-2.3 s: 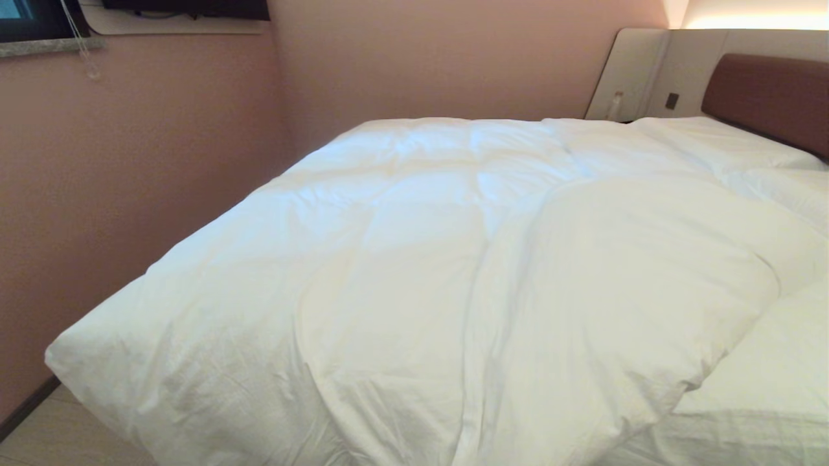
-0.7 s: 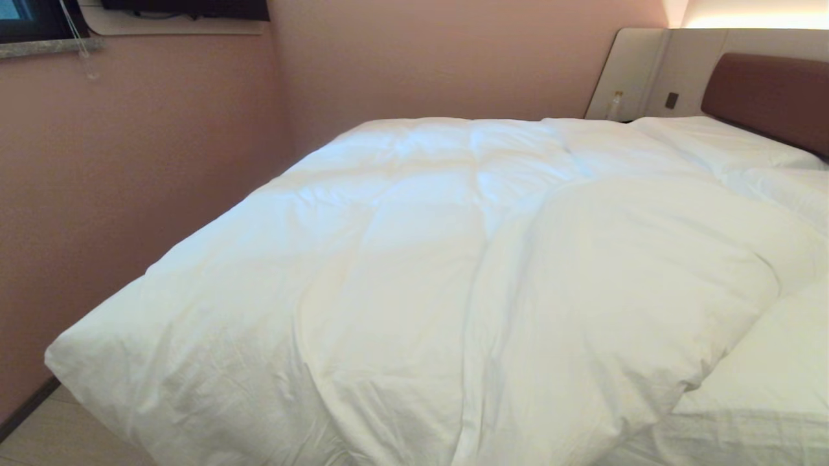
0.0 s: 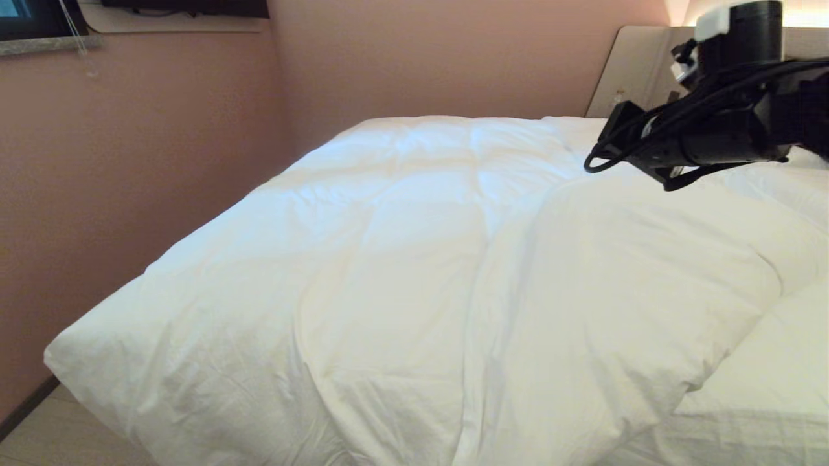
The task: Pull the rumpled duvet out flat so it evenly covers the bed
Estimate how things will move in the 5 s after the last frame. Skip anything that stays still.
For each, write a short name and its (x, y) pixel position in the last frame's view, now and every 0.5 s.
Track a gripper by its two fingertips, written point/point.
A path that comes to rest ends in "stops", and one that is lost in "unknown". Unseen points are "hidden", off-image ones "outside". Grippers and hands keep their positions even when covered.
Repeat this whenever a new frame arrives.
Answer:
robot's right gripper: (595, 154)/(595, 154) (577, 205)/(577, 205) (568, 218)/(569, 218) (561, 228)/(561, 228) (561, 228)/(562, 228) (559, 229)/(559, 229) (551, 231)/(551, 231) (530, 242)/(531, 242) (523, 253)/(523, 253) (515, 263)/(516, 263) (512, 269)/(512, 269)

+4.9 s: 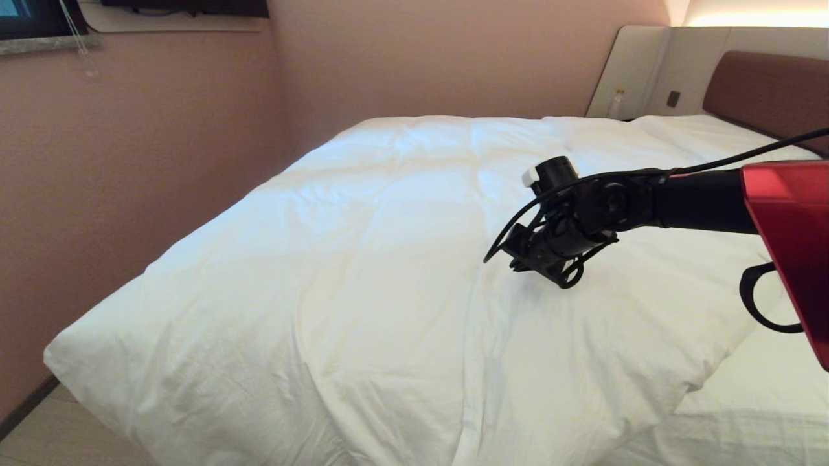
robot's right gripper: (512, 268)/(513, 268) (510, 271)/(510, 271) (509, 271)/(509, 271) (509, 274)/(509, 274) (507, 274)/(507, 274) (498, 282)/(498, 282) (496, 277)/(499, 278) (484, 269)/(514, 286) (483, 265)/(527, 286) (485, 279)/(536, 298) (487, 270)/(543, 289)

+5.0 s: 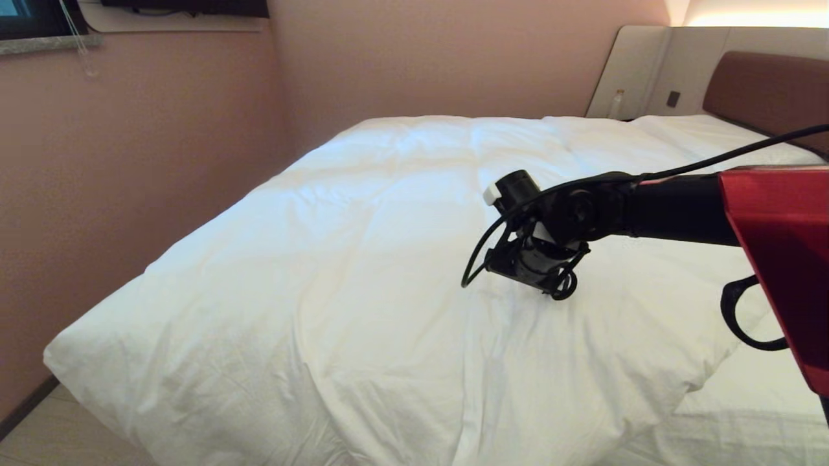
robot's right gripper: (487, 270)/(543, 289) (488, 279)/(548, 294) (476, 281)/(531, 296) (466, 285)/(518, 299) (475, 286)/(524, 301) (482, 291)/(525, 305) (496, 293)/(511, 297) (508, 278)/(508, 278) (522, 256)/(523, 256) (562, 228)/(562, 228) (621, 257)/(621, 257)

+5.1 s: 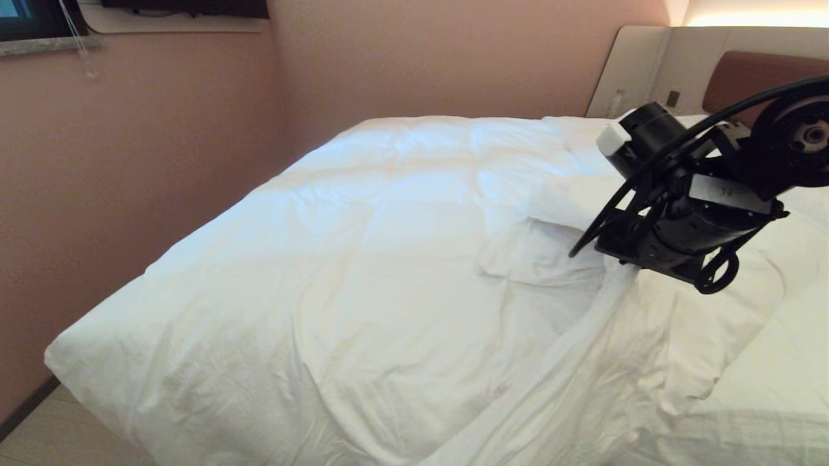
robot's right gripper: (625, 263)/(626, 264) (643, 312)/(643, 312) (613, 306)/(627, 310) (560, 270)/(615, 286) (502, 240)/(559, 260) (487, 253)/(536, 267) (484, 239)/(529, 252) (482, 254)/(524, 265) (498, 261)/(519, 267) (517, 248)/(517, 248) (532, 225)/(532, 225)

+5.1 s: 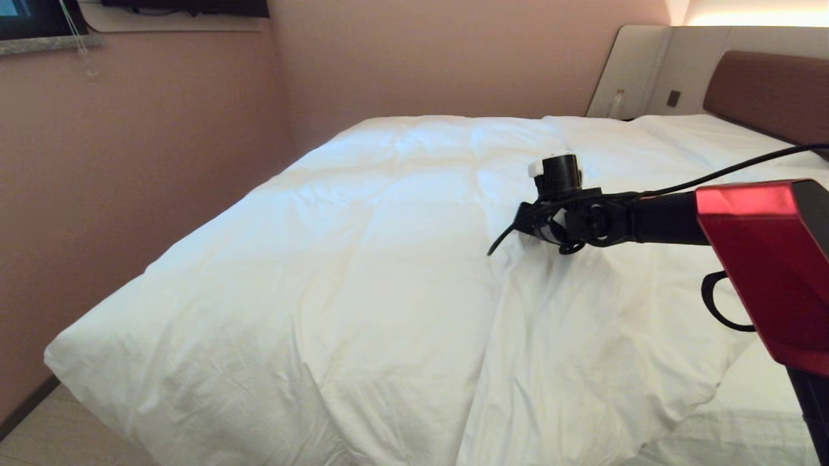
white duvet: (444, 296) (445, 296) (446, 296) (447, 296) (450, 296) (453, 296) (458, 297) (464, 298) (469, 300) stops
robot's right gripper: (533, 224)/(534, 224) (551, 217)/(551, 218) (590, 216)/(590, 216) (656, 231)/(656, 231) (701, 236)/(702, 236) (749, 248)/(749, 248) (791, 277)/(792, 277) (809, 299)/(809, 299) outside outside outside

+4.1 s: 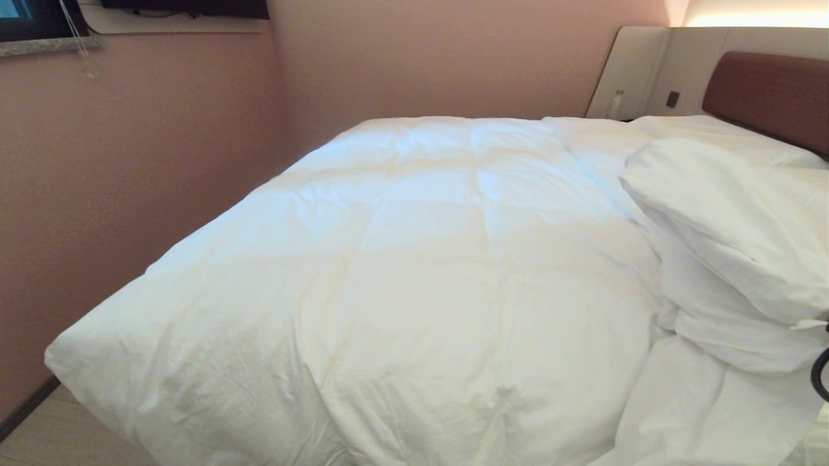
robot's right gripper: outside outside outside outside outside outside outside outside outside outside (779, 381)/(779, 381)

